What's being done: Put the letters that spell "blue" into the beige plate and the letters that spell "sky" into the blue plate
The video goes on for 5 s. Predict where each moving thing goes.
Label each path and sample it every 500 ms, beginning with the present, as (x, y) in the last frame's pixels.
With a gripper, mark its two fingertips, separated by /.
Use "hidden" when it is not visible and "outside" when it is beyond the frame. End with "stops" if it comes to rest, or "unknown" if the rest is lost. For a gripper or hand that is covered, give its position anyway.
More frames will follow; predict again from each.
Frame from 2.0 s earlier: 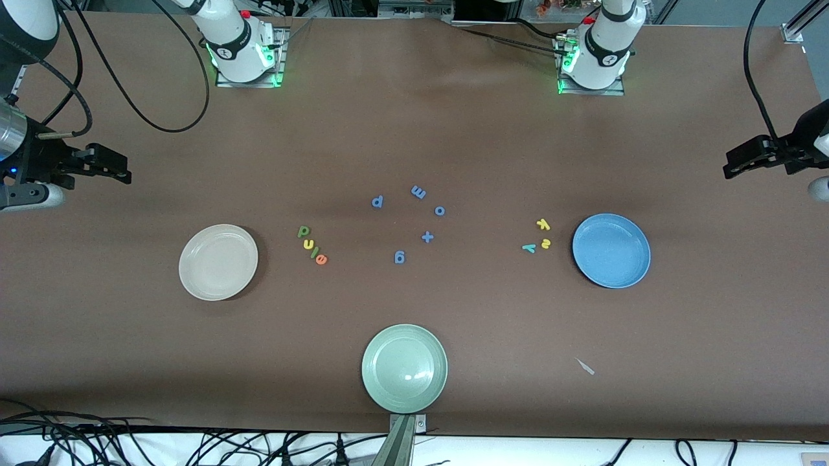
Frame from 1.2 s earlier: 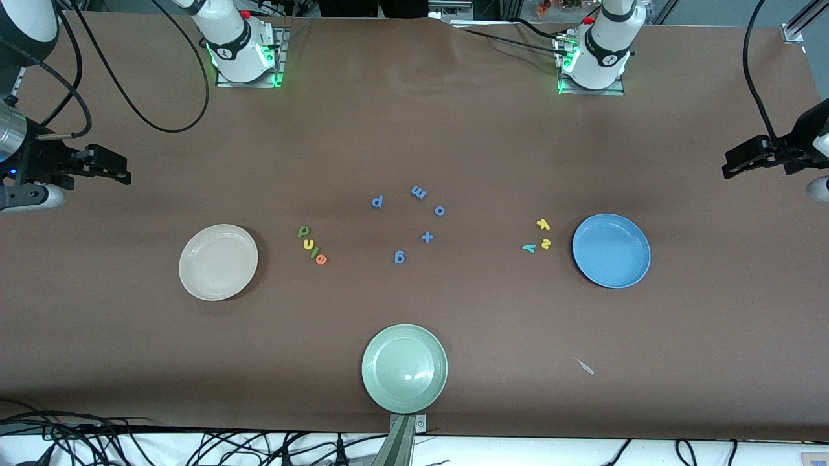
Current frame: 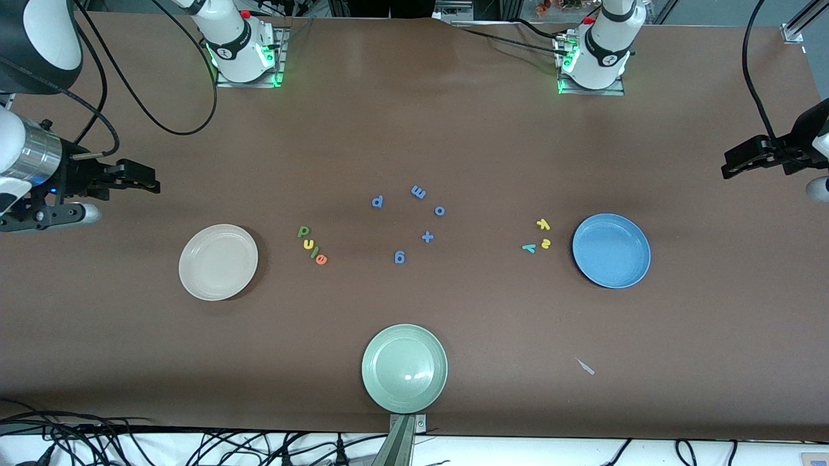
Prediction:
robot's left gripper: (725, 173)/(783, 169) (719, 175)/(774, 171) (710, 204)/(760, 198) (684, 226)/(730, 218) (611, 243)/(649, 231) (553, 243)/(581, 222) (528, 258)/(541, 232) (524, 254)/(533, 231) (527, 254)/(534, 234) (526, 259)/(531, 241) (525, 259)/(530, 242)
robot's right gripper: (110, 195)/(156, 189) (157, 210)/(201, 202) (209, 227)/(250, 223) (243, 226)/(281, 225) (267, 223)/(301, 222) (277, 222)/(311, 218) (281, 230)/(314, 226) (285, 235)/(314, 231) (292, 235)/(308, 233) (292, 236)/(303, 235) (244, 242)/(256, 239)

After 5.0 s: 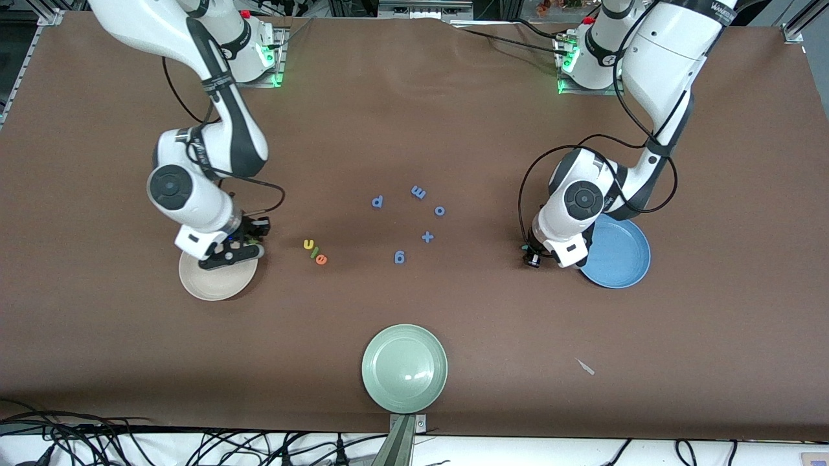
yellow letter u: (308, 243) (308, 243) (308, 243) (308, 243) (308, 243) (308, 243) (308, 243) (307, 244) (299, 248) (270, 253) (225, 258)
teal letter y: (528, 247) (528, 247) (551, 261) hidden hidden hidden hidden hidden hidden hidden hidden
robot's left gripper: (525, 259)/(530, 242) (527, 255)/(529, 247) (550, 269)/(552, 260) (591, 271)/(594, 262) (601, 261)/(604, 252) (603, 265)/(612, 245) (575, 263)/(585, 242) (545, 255)/(555, 237) (540, 254)/(549, 237) stops
robot's right gripper: (249, 241)/(261, 238) (215, 246)/(231, 241) (243, 243)/(265, 238) (284, 239)/(307, 237) (294, 240)/(317, 239) (293, 239)/(316, 239) (294, 241)/(315, 240) (295, 242)/(312, 241) (298, 243)/(306, 243) (261, 248)/(270, 248) (218, 253)/(229, 251)

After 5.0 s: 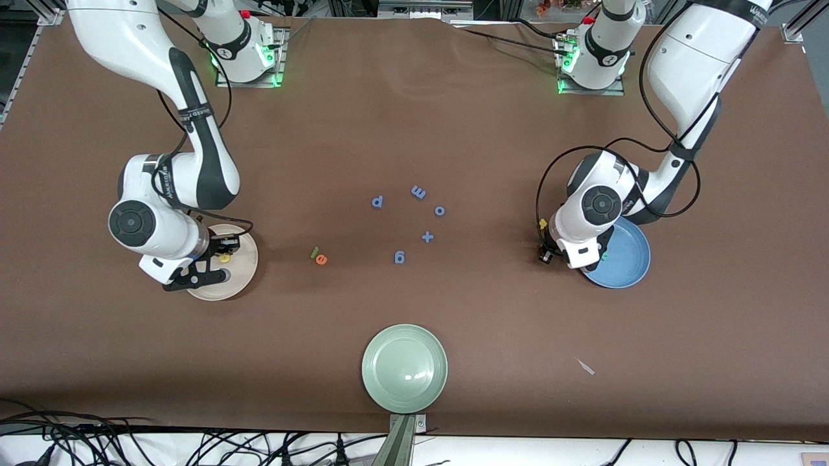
green letter l: (315, 252) (315, 252) (315, 252) (315, 252) (315, 252) (313, 253) hidden hidden hidden (240, 266) (241, 266)
robot's left gripper: (542, 250)/(546, 242) (564, 258)/(568, 249) (592, 259)/(596, 249) (584, 262)/(594, 241) (546, 247)/(555, 227) (537, 237)/(547, 219) (536, 233)/(545, 217) (538, 231)/(545, 220) (548, 232)/(552, 226) (601, 243)/(605, 236) (610, 247)/(620, 231)
robot's right gripper: (219, 253)/(229, 252) (237, 253)/(256, 251) (287, 245)/(306, 246) (303, 246)/(320, 248) (303, 247)/(320, 250) (302, 249)/(318, 252) (305, 250)/(315, 252) (304, 252)/(308, 252) (256, 256)/(260, 256) (227, 259)/(237, 259) (270, 254)/(283, 255)

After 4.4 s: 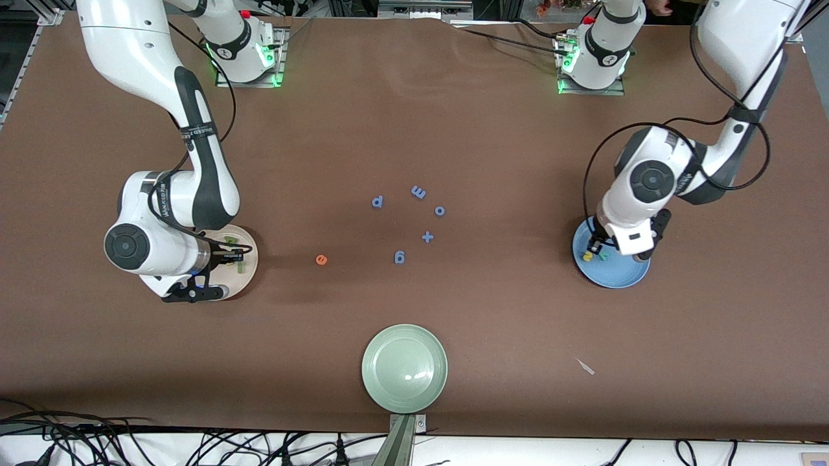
robot's left gripper: (590, 242)/(594, 234) (609, 244)/(616, 233) (612, 257)/(630, 229) (649, 266)/(677, 240) (702, 261)/(738, 239) (772, 231)/(816, 210) (756, 213)/(805, 198) (759, 175)/(815, 161) (741, 164)/(792, 152) (720, 160)/(771, 151) (713, 156)/(767, 155)
robot's right gripper: (228, 259)/(234, 259) (254, 255)/(267, 256) (304, 254)/(317, 256) (312, 255)/(327, 258) (313, 254)/(331, 257) (314, 255)/(327, 257) (316, 257)/(322, 258) (309, 259)/(327, 263) (307, 260)/(324, 264) stops

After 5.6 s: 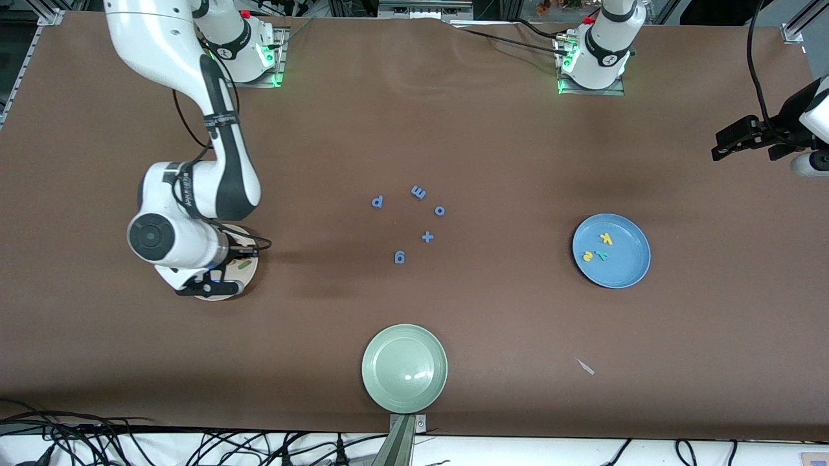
robot's right gripper: (238, 255)/(250, 255) (225, 242)/(246, 242) (201, 243)/(238, 242) (143, 235)/(190, 234) (125, 233)/(176, 232) (120, 226)/(172, 221) (121, 227)/(172, 219) (91, 197)/(143, 189) (70, 189)/(122, 183) (77, 192)/(127, 184) (87, 191)/(138, 182)

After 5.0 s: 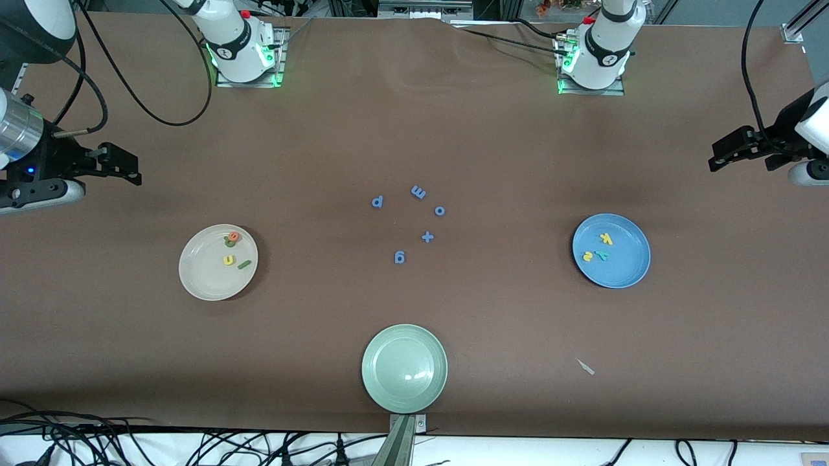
robot's right gripper: (87, 190)/(138, 181) (77, 182)/(128, 174) (71, 185)/(123, 178) (54, 188)/(108, 182) stops

